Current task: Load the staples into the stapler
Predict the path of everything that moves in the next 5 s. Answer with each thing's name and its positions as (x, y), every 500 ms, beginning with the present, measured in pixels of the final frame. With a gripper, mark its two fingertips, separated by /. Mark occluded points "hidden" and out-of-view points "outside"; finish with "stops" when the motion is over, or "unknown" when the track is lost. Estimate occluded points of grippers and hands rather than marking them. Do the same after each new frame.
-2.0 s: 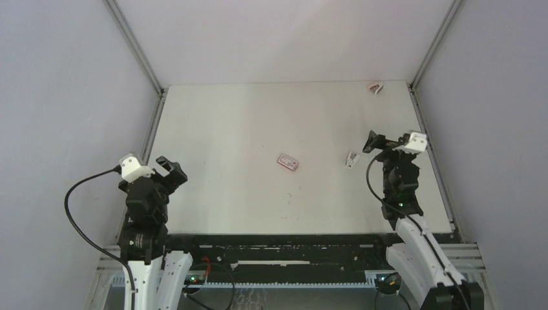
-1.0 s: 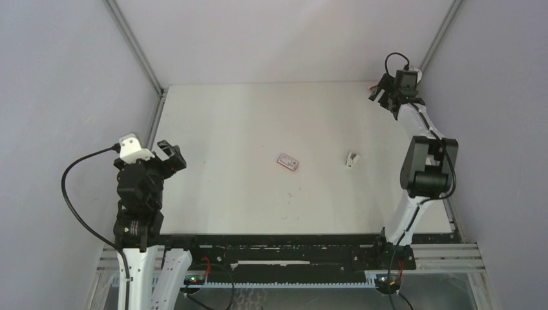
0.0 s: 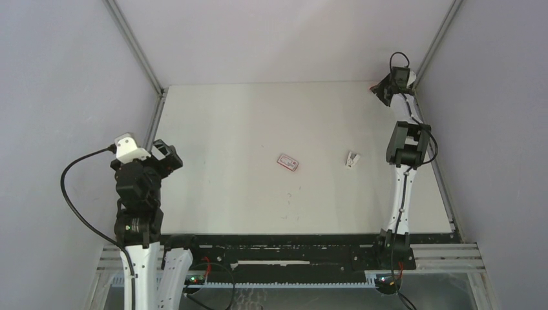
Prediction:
pink stapler: (376, 87) (376, 88) (374, 86) (374, 88) (363, 102) (345, 123) (321, 140) (315, 142) (315, 142) hidden hidden
robot's left gripper: (146, 158)/(172, 146) (144, 159)/(169, 146) (143, 158)/(169, 145) (141, 158)/(167, 145) (141, 159)/(167, 145) (167, 158)/(188, 147) (222, 161)/(242, 159) (246, 166)/(266, 165) (285, 143)/(305, 146) (305, 139)/(323, 144) (310, 140)/(322, 144)
robot's right gripper: (376, 92)/(383, 98) (379, 88)/(383, 95) (376, 87)/(378, 92) (376, 93)/(376, 93) (372, 107)/(372, 107) (353, 126)/(353, 127) (319, 145)/(320, 145) (322, 163)/(326, 164) (342, 141)/(356, 145) (351, 144)/(366, 148) (352, 145)/(365, 150)

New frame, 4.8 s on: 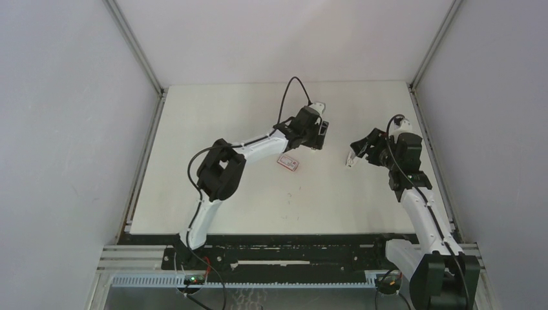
pink stapler: hidden hidden hidden (282, 159) (282, 158) (284, 157) (285, 159) (286, 168) (286, 178) (285, 183) (285, 187)
robot's left gripper: (308, 138)/(323, 143) (313, 142)/(318, 143) (302, 146)/(304, 146) (280, 155)/(283, 155) (279, 159)/(282, 158) (279, 159)/(282, 158) (279, 159)/(282, 158) (277, 171)/(280, 170) (276, 179)/(279, 179) (274, 180)/(277, 180) (271, 180)/(274, 180)
robot's right gripper: (353, 144)/(366, 149) (352, 145)/(364, 151) (344, 146)/(359, 150) (304, 166)/(317, 163) (285, 175)/(296, 171) (282, 168)/(288, 166) (285, 168)/(285, 167) (289, 182)/(289, 181) (289, 191)/(290, 191) (290, 195)/(290, 194) (292, 200)/(293, 200)

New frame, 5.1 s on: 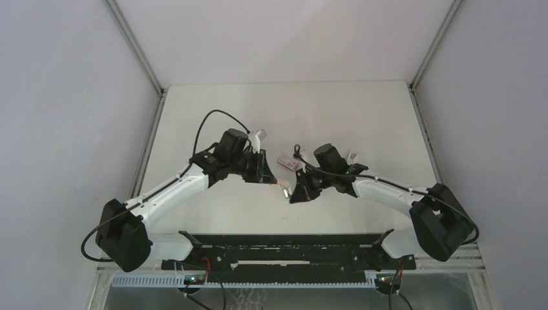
pink stapler: (285, 188) (286, 200) (288, 200) (289, 200) (289, 200) (280, 192) (258, 170) (247, 160) stops
robot's left gripper: (271, 180)/(274, 180) (251, 165)/(262, 166) (258, 168)/(270, 173) (277, 184)/(283, 191) (278, 186)/(283, 192) (280, 189)/(281, 191) (253, 170)/(255, 169) (230, 159)/(233, 156) (233, 160)/(237, 157) (221, 155)/(235, 145) (209, 146)/(225, 137)
robot's right gripper: (293, 201)/(293, 201) (299, 216)/(300, 216) (300, 213)/(300, 213) (298, 213)/(298, 213) (297, 214)/(298, 214) (297, 213)/(299, 213) (307, 189)/(318, 187) (320, 167)/(339, 167) (339, 163)/(360, 168) (350, 159)/(365, 165) (357, 162)/(368, 168)

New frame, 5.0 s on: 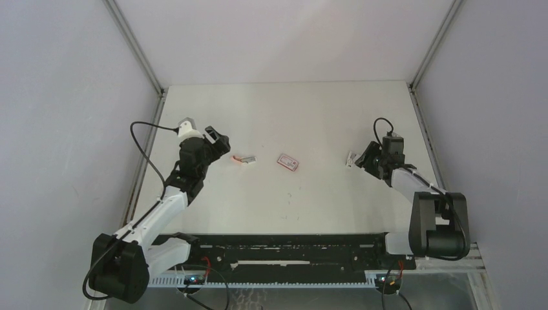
white stapler: (352, 159) (351, 159) (343, 158) (326, 157) (298, 171) (298, 172) (298, 173) (299, 178) stops
robot's left gripper: (209, 146)/(226, 137) (212, 144)/(229, 137) (217, 148)/(234, 142) (254, 157)/(271, 157) (279, 161)/(293, 166) (289, 165)/(297, 169) (295, 168)/(295, 168) (295, 174)/(297, 175) (293, 173)/(296, 175) (289, 172)/(292, 174) (287, 175)/(289, 177)
robot's right gripper: (357, 162)/(367, 168) (356, 156)/(363, 162) (356, 155)/(357, 156) (333, 153)/(334, 153) (302, 163)/(303, 163) (299, 165)/(299, 165) (299, 167)/(306, 163) (300, 164)/(311, 161) (297, 170)/(302, 169) (305, 164)/(305, 164) (325, 158)/(325, 158)

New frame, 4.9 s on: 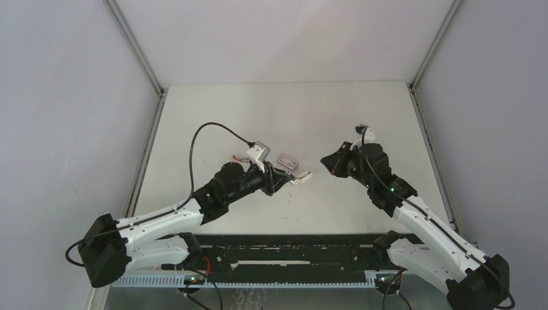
white stapler: (301, 178) (296, 182) (292, 174) (292, 175) (294, 175) (315, 166) (323, 154) (324, 154) stops
robot's left gripper: (287, 173)/(290, 175) (283, 179)/(285, 181) (278, 169)/(281, 172) (278, 171)/(280, 174) (278, 171)/(282, 176) (244, 156)/(263, 167) (189, 146)/(211, 141) (184, 153)/(207, 148) (184, 154)/(207, 148) (185, 152)/(207, 147) (255, 145)/(273, 148)
robot's right gripper: (322, 159)/(323, 160) (325, 157)/(332, 159) (304, 165)/(313, 169) (298, 165)/(302, 167) (303, 164)/(304, 165) (328, 155)/(331, 155) (333, 142)/(336, 141) (332, 144)/(336, 144) (334, 144)/(339, 144) (332, 143)/(345, 144) (342, 132)/(358, 134)

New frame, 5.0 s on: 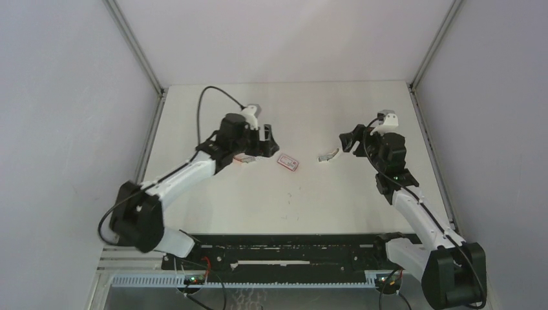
robot's left gripper: (260, 145)/(278, 147) (287, 135)/(303, 139) (286, 146)/(302, 149) (286, 153)/(301, 157) (283, 165)/(296, 169) (281, 156)/(294, 165) (280, 161)/(290, 170) (281, 166)/(290, 177) (285, 168)/(290, 176) stops
robot's right gripper: (342, 135)/(358, 136) (339, 145)/(354, 146) (337, 148)/(352, 149) (335, 150)/(351, 151) (337, 152)/(352, 153) (328, 159)/(343, 159) (314, 164)/(324, 165) (305, 161)/(310, 161) (301, 165)/(304, 166) (299, 168)/(302, 168) (299, 169)/(299, 169)

